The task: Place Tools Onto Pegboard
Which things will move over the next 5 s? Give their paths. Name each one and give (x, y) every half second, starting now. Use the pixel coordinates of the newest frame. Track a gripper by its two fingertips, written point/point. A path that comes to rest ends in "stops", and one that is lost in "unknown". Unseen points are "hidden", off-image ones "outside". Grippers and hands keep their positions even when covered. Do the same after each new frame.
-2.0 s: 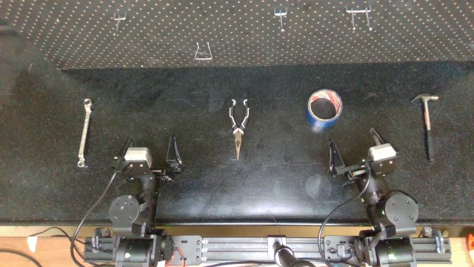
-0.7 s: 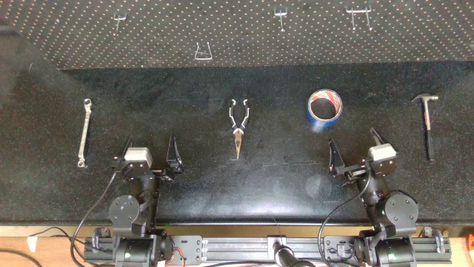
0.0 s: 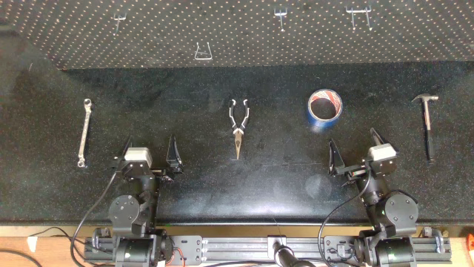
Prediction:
silver ring wrench: (84, 133) (84, 133) (84, 133) (85, 133) (87, 135) (124, 67) (124, 66) (128, 62) (133, 41) stops
left gripper: (131, 136)/(173, 133) (62, 152)/(96, 145) (71, 139)/(95, 136) (78, 138)/(98, 136) (84, 136)/(90, 135) (121, 80)/(129, 79) (123, 77)/(130, 76) (126, 82)/(140, 82) (149, 104)/(188, 104) (223, 109)/(256, 109) (224, 110)/(258, 110)

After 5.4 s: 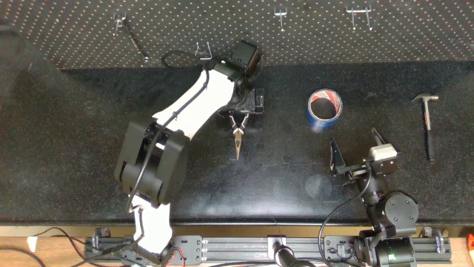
black and white pliers: (238, 127) (238, 127) (238, 127) (238, 127) (238, 127) (238, 127) hidden hidden hidden (201, 51) (201, 51)
left gripper: (225, 111)/(258, 111) (226, 113)/(256, 113) (228, 115)/(252, 115) (229, 115)/(251, 115) (230, 115)/(249, 115) (230, 115)/(248, 115) (214, 87)/(231, 87) (198, 59)/(215, 58) (186, 48)/(218, 47) (121, 116)/(162, 111) (128, 136)/(168, 132)

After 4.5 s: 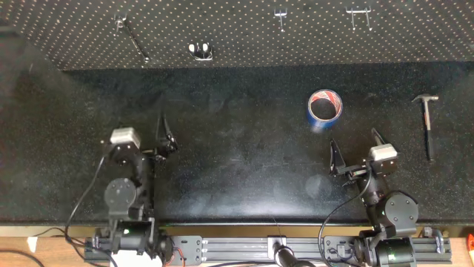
blue tape roll: (324, 108) (324, 108) (324, 108) (320, 98) (309, 74) (298, 49) (289, 33) (285, 30) (280, 27) stops
left gripper: (121, 116)/(162, 111) (128, 136)/(168, 132) stops
right gripper: (331, 138)/(373, 128) (331, 138)/(373, 128) (314, 115)/(351, 102) (301, 94)/(331, 81) (291, 76)/(314, 66) (282, 57)/(296, 52) (274, 45)/(283, 42) (268, 43)/(276, 40) (261, 40)/(270, 38) (318, 76)/(335, 74) (375, 111)/(400, 110)

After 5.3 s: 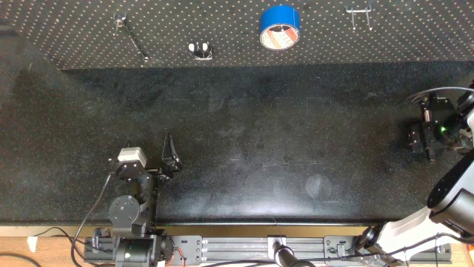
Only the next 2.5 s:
claw hammer: (427, 125) (421, 110) (393, 46) (357, 33) stops
right gripper: (410, 133)/(439, 131) (417, 119)/(425, 118) (388, 64)/(396, 65) (350, 47)/(366, 48) (338, 97)/(377, 94) (338, 132)/(380, 126)

